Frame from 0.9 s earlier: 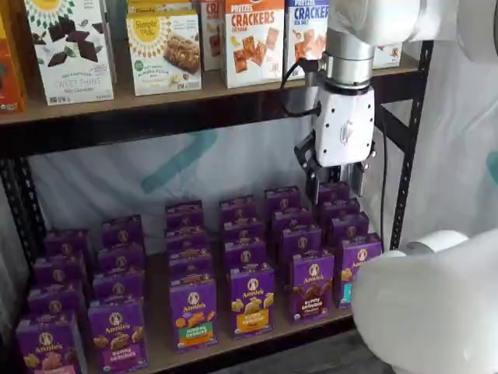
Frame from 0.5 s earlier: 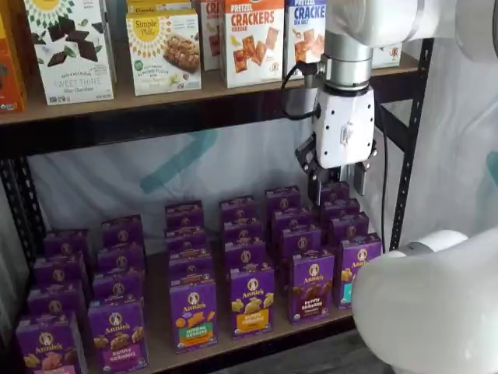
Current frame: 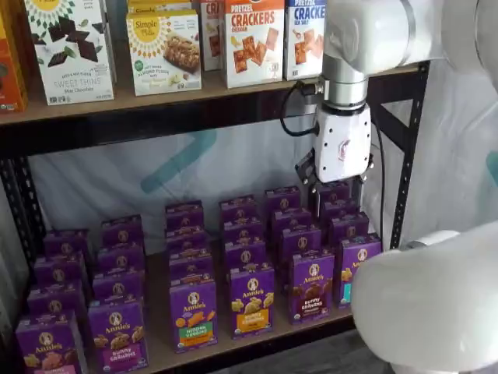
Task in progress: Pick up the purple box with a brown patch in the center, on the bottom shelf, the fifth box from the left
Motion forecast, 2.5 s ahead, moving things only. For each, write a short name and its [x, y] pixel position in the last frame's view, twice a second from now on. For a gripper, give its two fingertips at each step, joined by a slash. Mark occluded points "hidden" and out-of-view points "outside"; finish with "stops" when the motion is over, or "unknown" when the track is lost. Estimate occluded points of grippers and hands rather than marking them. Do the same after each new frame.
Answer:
robot gripper: [317, 217]/[358, 211] [310, 233]/[351, 227] [307, 251]/[344, 245] [306, 266]/[341, 261] [301, 267]/[334, 262] [294, 265]/[326, 260]

